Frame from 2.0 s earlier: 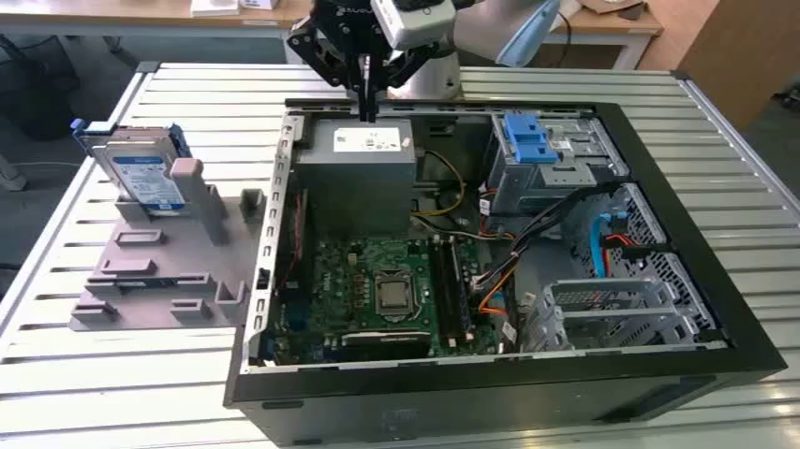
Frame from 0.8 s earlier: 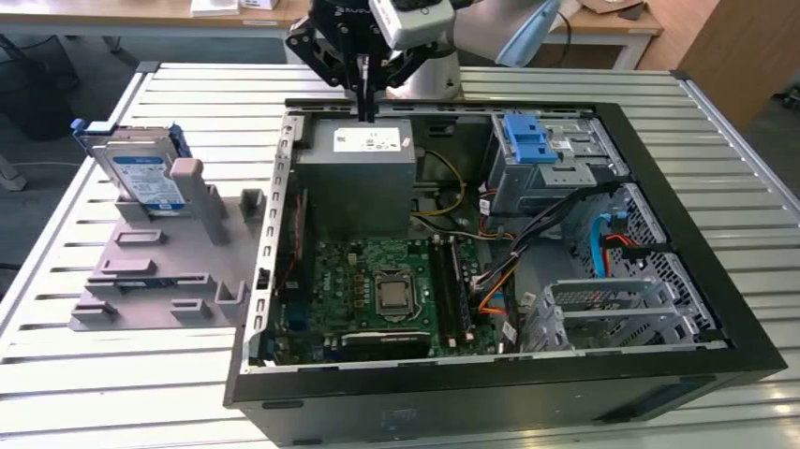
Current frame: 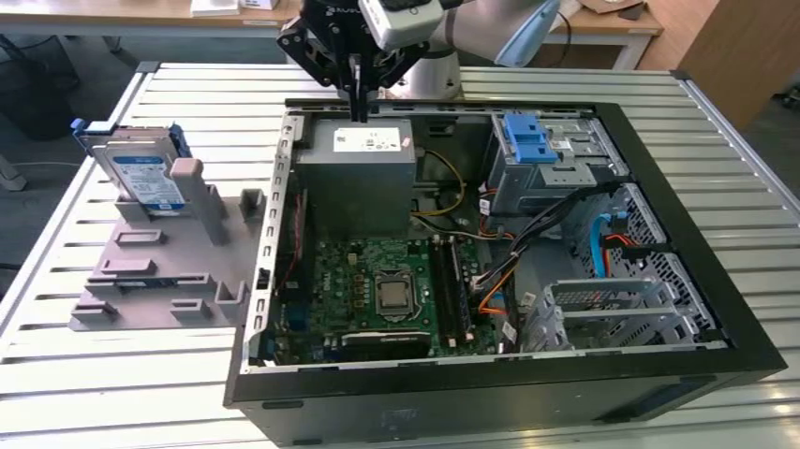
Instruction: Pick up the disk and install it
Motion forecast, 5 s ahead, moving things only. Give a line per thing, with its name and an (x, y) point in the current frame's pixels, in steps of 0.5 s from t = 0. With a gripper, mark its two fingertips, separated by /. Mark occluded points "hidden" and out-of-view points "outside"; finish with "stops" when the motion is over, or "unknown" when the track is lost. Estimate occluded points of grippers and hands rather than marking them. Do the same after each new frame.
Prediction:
gripper: (366, 119)/(361, 119) (364, 119)/(359, 119) (363, 119)/(358, 119) (361, 119)/(356, 119) (360, 119)/(355, 119) (357, 119)/(352, 119) (353, 119)/(348, 119) (350, 119)/(345, 119) (346, 119)/(341, 119) (343, 119)/(338, 119) (340, 120)/(335, 119)

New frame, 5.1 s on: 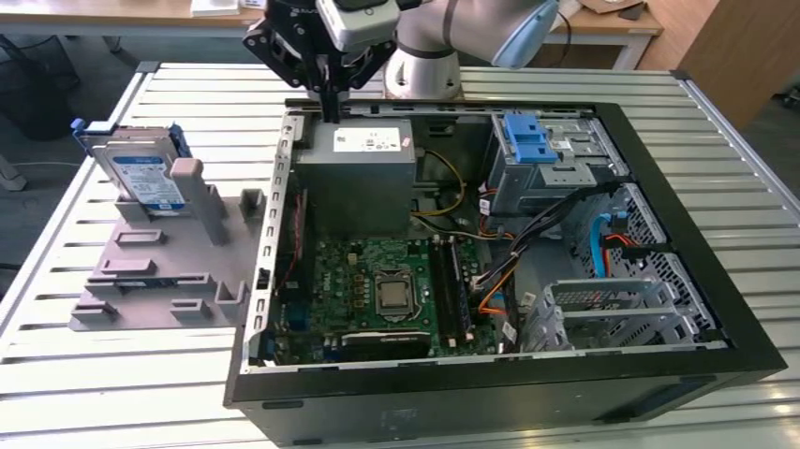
gripper: (339, 120)/(334, 120) (336, 120)/(331, 120) (336, 120)/(331, 120) (334, 120)/(329, 120) (327, 120)/(322, 120) (318, 119)/(313, 119) (307, 117)/(302, 117) (298, 113)/(294, 113) (288, 110)/(283, 110) (281, 110)/(276, 110) (280, 110)/(275, 110)

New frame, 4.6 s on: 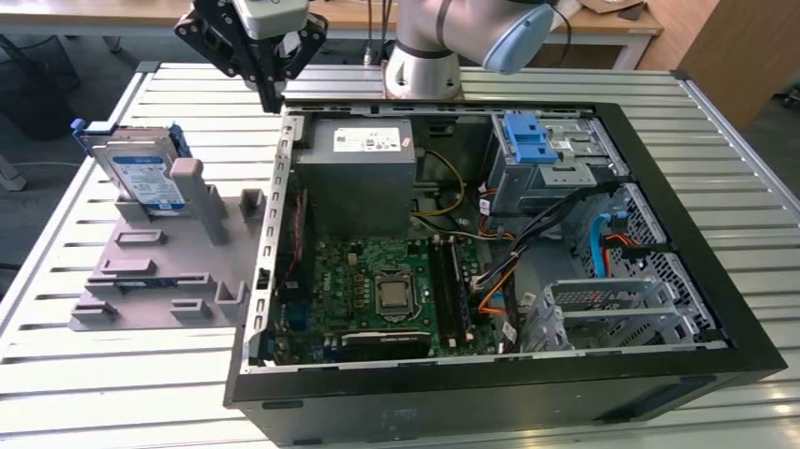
gripper: (280, 110)/(276, 110) (279, 110)/(275, 110) (277, 109)/(277, 109) (274, 109)/(273, 109) (262, 109)/(261, 109) (249, 109)/(248, 109) (235, 108)/(234, 108) (222, 106)/(221, 106) (207, 103)/(206, 103) (191, 103)/(190, 103) (190, 103)/(189, 103)

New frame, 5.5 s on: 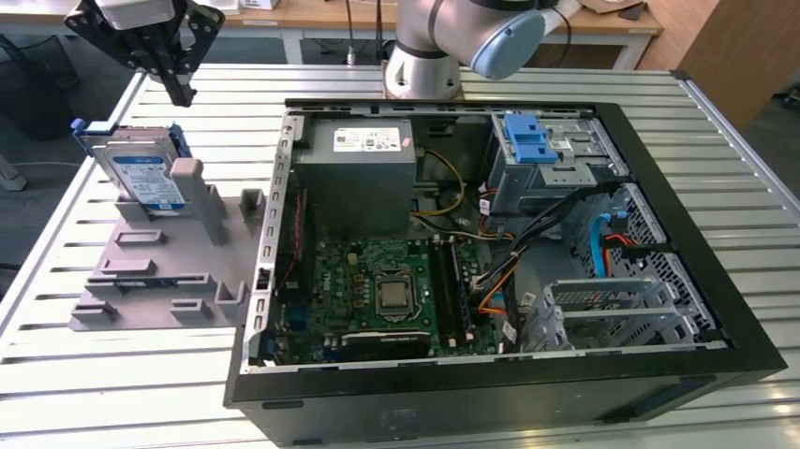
gripper: (189, 103)/(188, 103) (185, 103)/(184, 103) (182, 103)/(181, 103) (179, 103)/(178, 103) (176, 103)/(175, 103) (172, 103)/(172, 103) (169, 104)/(168, 104) (165, 104)/(164, 104) (161, 104)/(161, 104) (158, 104)/(157, 104) (155, 104)/(154, 104)

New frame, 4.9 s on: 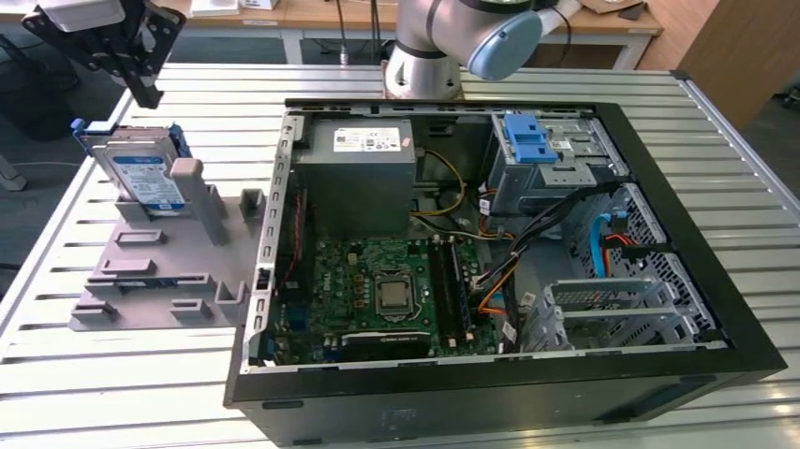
gripper: (155, 104)/(155, 104) (152, 105)/(152, 105) (147, 105)/(147, 105) (141, 105)/(140, 105) (130, 105)/(129, 105) (116, 104)/(116, 103) (102, 101)/(101, 101) (88, 99)/(87, 99) stops

